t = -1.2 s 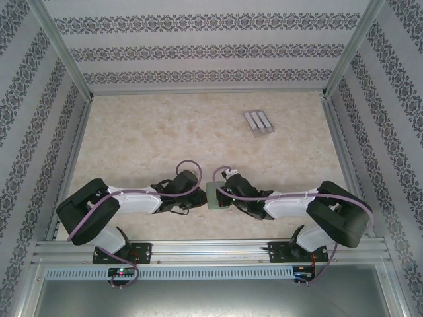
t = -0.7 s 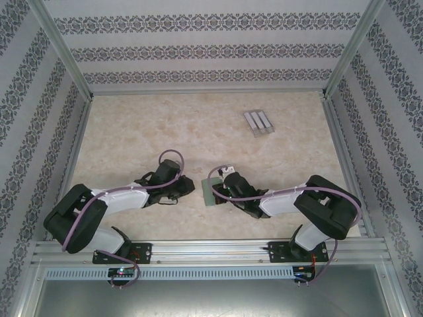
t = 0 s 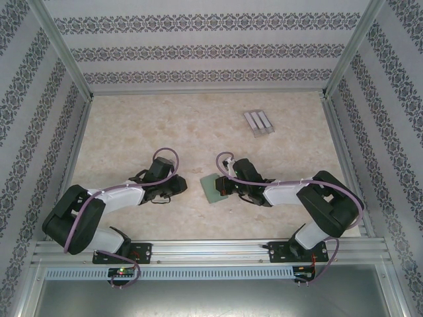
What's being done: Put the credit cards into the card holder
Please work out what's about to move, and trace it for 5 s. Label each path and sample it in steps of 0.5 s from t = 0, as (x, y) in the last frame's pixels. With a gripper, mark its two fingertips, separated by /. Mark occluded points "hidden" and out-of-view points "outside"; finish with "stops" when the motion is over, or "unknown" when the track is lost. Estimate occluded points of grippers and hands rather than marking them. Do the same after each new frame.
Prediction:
robot's left gripper: (182, 187)/(185, 186) (182, 190)/(186, 188) (182, 189)/(187, 187) (182, 189)/(187, 188) (182, 189)/(187, 188) (184, 189)/(189, 187) (187, 188)/(191, 187) (189, 188)/(193, 186) (190, 187)/(194, 185) (187, 185)/(191, 183) (171, 178)/(176, 176)
robot's right gripper: (215, 183)/(216, 183) (215, 182)/(215, 182) (214, 183)/(215, 182) (213, 180)/(213, 179) (210, 180)/(210, 180) (208, 180)/(209, 180) (207, 182)/(207, 182) (206, 183)/(206, 183) (206, 189)/(206, 189) (204, 187)/(206, 186) (210, 170)/(218, 166)

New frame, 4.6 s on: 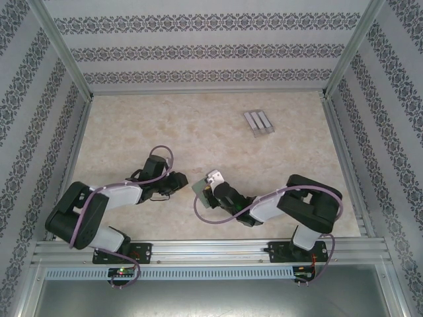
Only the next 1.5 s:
robot's left gripper: (184, 184)/(188, 182) (165, 175)/(173, 171) (133, 156)/(158, 155) (136, 153)/(158, 158)
robot's right gripper: (205, 187)/(209, 185) (216, 164)/(228, 158) (263, 152)/(288, 151) (277, 155)/(301, 156)

